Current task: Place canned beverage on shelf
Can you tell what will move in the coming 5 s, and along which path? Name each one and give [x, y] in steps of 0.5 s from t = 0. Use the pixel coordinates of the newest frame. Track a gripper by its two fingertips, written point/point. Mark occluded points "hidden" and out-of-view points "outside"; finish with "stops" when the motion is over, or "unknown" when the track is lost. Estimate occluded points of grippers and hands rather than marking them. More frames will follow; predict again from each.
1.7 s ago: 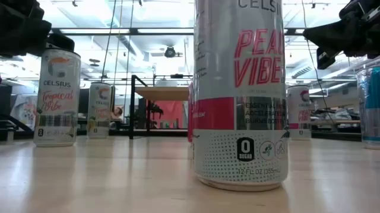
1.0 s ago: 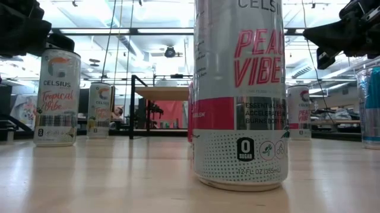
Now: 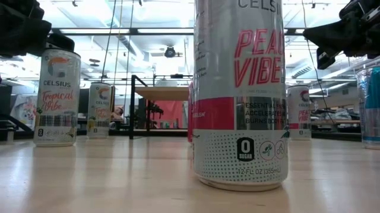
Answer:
robot's left gripper: [46, 27]/[46, 27] [48, 16]/[48, 16] [60, 1]/[60, 1] [65, 4]/[65, 4] [75, 10]/[75, 10] [75, 12]/[75, 11] [82, 19]/[66, 9] [86, 23]/[63, 7] [85, 19]/[60, 4] [89, 23]/[61, 1] [78, 14]/outside

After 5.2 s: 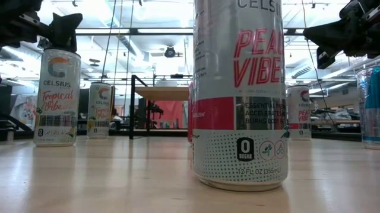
robot's left gripper: [81, 17]/outside [84, 21]/outside [86, 23]/outside [86, 25]/[55, 4] [82, 20]/outside [82, 17]/outside [86, 12]/outside [93, 23]/[69, 2] [94, 38]/[75, 18] [90, 58]/[72, 41] [89, 62]/[71, 46]
robot's right gripper: [305, 26]/[304, 27] [305, 26]/[304, 27] [305, 26]/[304, 27] [305, 26]/[304, 27] [305, 26]/[304, 27] [305, 26]/[304, 27] [305, 26]/[304, 27] [305, 26]/[304, 27] [305, 24]/[304, 25] [306, 15]/[305, 16] [306, 12]/[305, 13]

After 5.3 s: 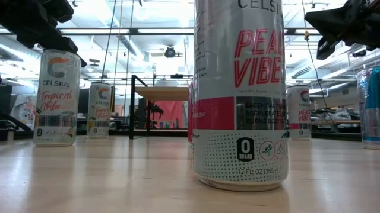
Celsius Tropical Vibe can: [58, 98] [57, 98] [57, 98] [59, 98] [64, 92] [83, 70] [108, 49] [132, 36] [142, 33] [152, 34] [158, 44]
robot's left gripper: [85, 67]/[68, 50] [81, 73]/[62, 58] [83, 84]/[66, 71] [82, 89]/[68, 81] [85, 87]/[72, 76] [105, 61]/[95, 47] [127, 36]/[120, 23] [146, 31]/[141, 20] [157, 27]/[153, 16] [160, 33]/[158, 23] [166, 41]/[165, 34]
robot's right gripper: [307, 9]/[306, 10] [304, 13]/[303, 14] [304, 13]/[303, 14] [304, 13]/[303, 14] [304, 13]/[303, 14] [302, 16]/[302, 17] stops

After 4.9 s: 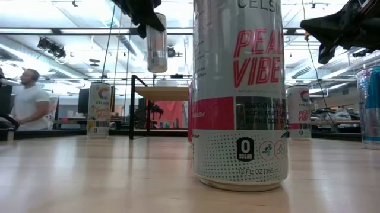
Celsius Tropical Vibe can: [157, 43] [161, 48] [159, 63] [159, 68] [160, 68] [161, 68] [159, 69] [159, 70] [161, 69] stops
robot's left gripper: [165, 39]/[164, 31] [168, 44]/[168, 37] [166, 59]/[165, 53] [167, 63]/[166, 58] [167, 63]/[166, 57] [168, 63]/[167, 57] [166, 65]/[165, 59] [166, 65]/[165, 60] stops

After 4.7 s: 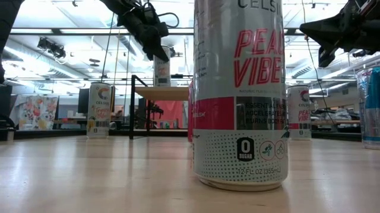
robot's left gripper: [168, 65]/[168, 60] [169, 65]/[169, 60] [170, 64]/[170, 59] [171, 63]/[171, 59] [170, 64]/[170, 59] [171, 63]/[171, 59] [172, 61]/[172, 57] [172, 51]/[172, 48] [174, 28]/[175, 23] [178, 20]/[176, 11] [187, 3]/outside

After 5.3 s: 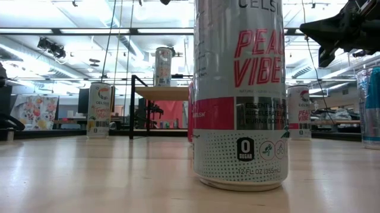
robot's right gripper: [301, 21]/[301, 22] [302, 14]/[301, 15] [305, 8]/[304, 10] [309, 5]/[301, 16] [306, 6]/[299, 18] [306, 6]/[299, 18] [305, 7]/[299, 19] [306, 5]/[299, 19] outside/[297, 22] outside/[298, 17] outside/[300, 10]

